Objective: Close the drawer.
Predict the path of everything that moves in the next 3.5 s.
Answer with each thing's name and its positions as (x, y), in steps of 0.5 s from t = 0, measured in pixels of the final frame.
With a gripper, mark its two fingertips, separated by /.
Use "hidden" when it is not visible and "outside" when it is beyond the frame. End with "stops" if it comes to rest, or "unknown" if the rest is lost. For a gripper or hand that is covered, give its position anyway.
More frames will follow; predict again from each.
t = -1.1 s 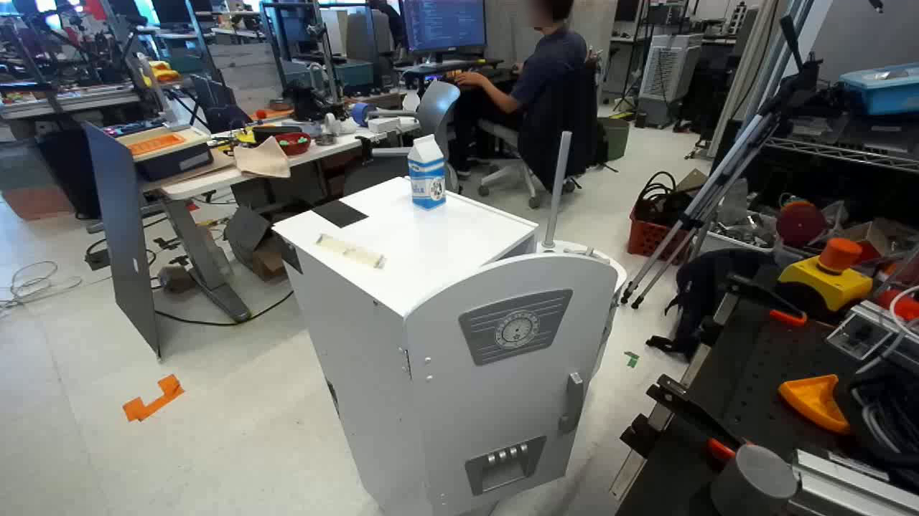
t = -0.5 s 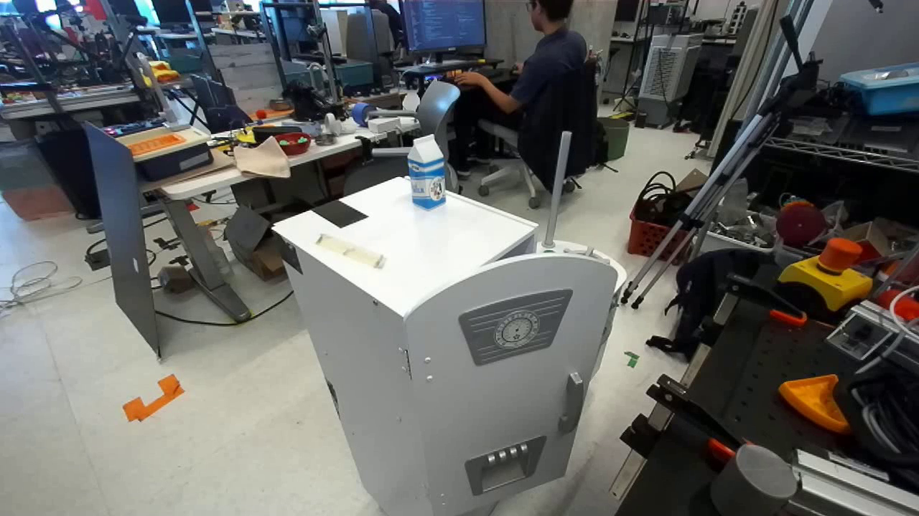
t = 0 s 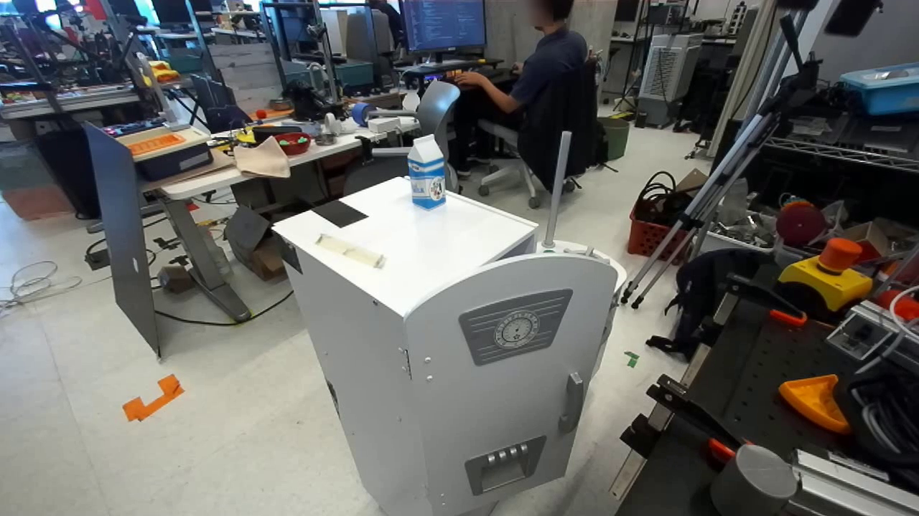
white toy fridge door: (508, 376) (508, 376) (508, 376) (506, 373) (472, 354) stops
gripper: (841, 35)/(796, 14) (725, 180)/(667, 190) (682, 241)/(621, 266) (624, 251)/(563, 276) (567, 239)/(508, 257) (567, 236)/(510, 257) (580, 220)/(521, 244) (621, 190)/(558, 213)

